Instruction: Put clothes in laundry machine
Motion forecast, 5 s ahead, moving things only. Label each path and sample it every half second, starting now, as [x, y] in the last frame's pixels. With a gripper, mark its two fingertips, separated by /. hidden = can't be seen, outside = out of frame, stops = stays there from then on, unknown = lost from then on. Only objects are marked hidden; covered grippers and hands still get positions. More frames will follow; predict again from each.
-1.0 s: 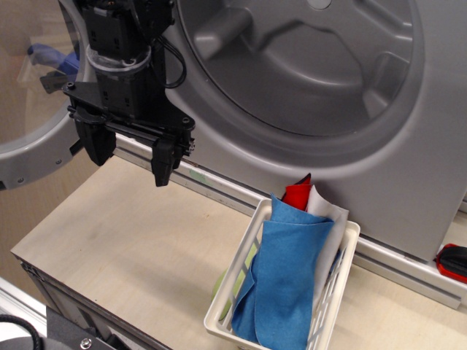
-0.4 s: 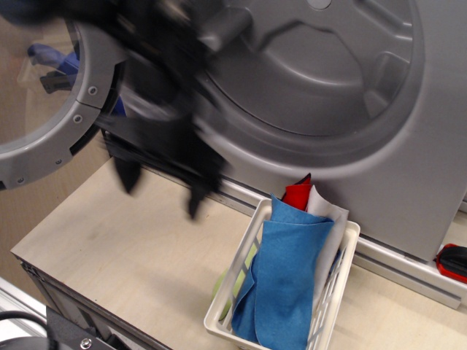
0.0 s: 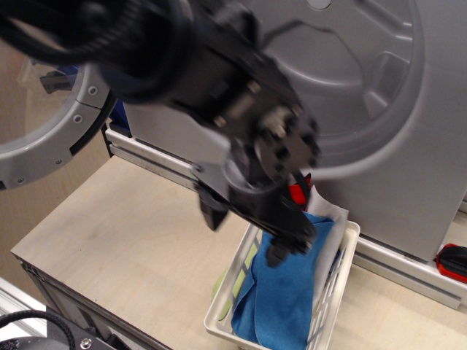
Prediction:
blue cloth: [281, 276] [281, 276] [280, 281] [279, 288] [277, 295] [289, 265] [273, 186] [278, 125] [294, 122] [291, 118] [289, 121]
light grey cloth: [323, 242] [323, 242] [321, 248] [319, 254] [317, 261] [328, 219] [304, 133] [305, 78] [317, 76] [320, 76] [322, 78]
red cloth: [295, 204] hidden hidden hidden [279, 219] hidden hidden hidden hidden [270, 38] [268, 40]
black gripper: [214, 230]/[273, 266] [244, 250]/[303, 280] [255, 259]/[303, 284] [262, 266]/[295, 285] [268, 273]/[287, 286] [274, 227]/[296, 241] [250, 148]/[273, 161] [252, 90]/[277, 99] [271, 90]/[296, 98] [271, 93]/[303, 100] [261, 101]/[316, 112]

